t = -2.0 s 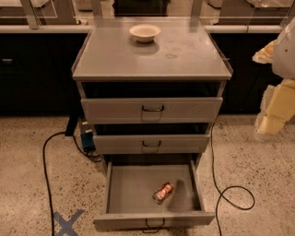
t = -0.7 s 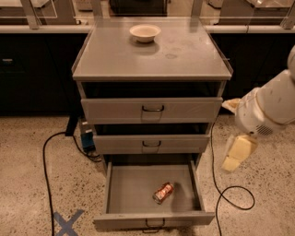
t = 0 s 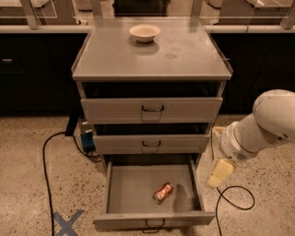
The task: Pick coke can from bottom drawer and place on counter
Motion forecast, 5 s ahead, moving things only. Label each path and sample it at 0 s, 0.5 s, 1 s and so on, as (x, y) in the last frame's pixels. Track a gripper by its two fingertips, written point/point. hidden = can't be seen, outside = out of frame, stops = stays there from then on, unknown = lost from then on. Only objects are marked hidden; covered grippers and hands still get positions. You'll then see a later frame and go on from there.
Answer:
robot gripper: (212, 130)/(209, 186) (207, 132)/(205, 186) (199, 136)/(195, 189) (192, 143)/(189, 193) (187, 151)/(184, 199) (185, 151)/(184, 199) (180, 153)/(182, 198) (176, 156)/(178, 198) (177, 160)/(177, 200) (175, 162)/(175, 201) (168, 163)/(170, 201)

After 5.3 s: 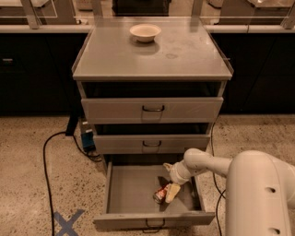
robot gripper: (164, 164)/(167, 202) (163, 167)/(167, 203) (162, 169)/(166, 204) (163, 171)/(167, 205) (165, 173)/(168, 206) (164, 173)/(168, 206) (163, 175)/(166, 206) (158, 179)/(163, 206) (156, 185)/(160, 201) stops

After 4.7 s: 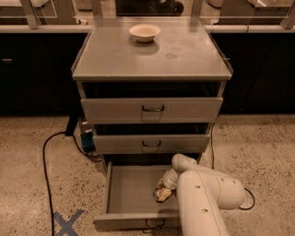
red coke can: (164, 192) (165, 189) (166, 181) (164, 175) (159, 179) (160, 171) (160, 163) (158, 149) (154, 140) (150, 130) (145, 113)
robot gripper: (156, 187)/(159, 200) (157, 185)/(161, 197) (158, 177)/(161, 190) (157, 170)/(159, 185) (153, 173)/(155, 189) (153, 165)/(156, 182) (154, 158)/(157, 175) (151, 143)/(155, 161) (146, 133)/(151, 152) (141, 122)/(148, 143) (135, 105)/(144, 127)

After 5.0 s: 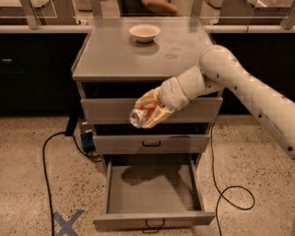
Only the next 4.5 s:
red coke can: (145, 113) (140, 90) (136, 66) (138, 51) (142, 40) (143, 45) (145, 54) (145, 52) (144, 52) (143, 51)
robot gripper: (135, 105)/(144, 127) (130, 80)/(140, 103) (125, 56)/(136, 81) (127, 41)/(138, 65) (131, 31)/(140, 53) (135, 37)/(140, 58) (137, 47)/(140, 65) (138, 43)/(141, 65) (139, 37)/(141, 67) (140, 31)/(142, 70)

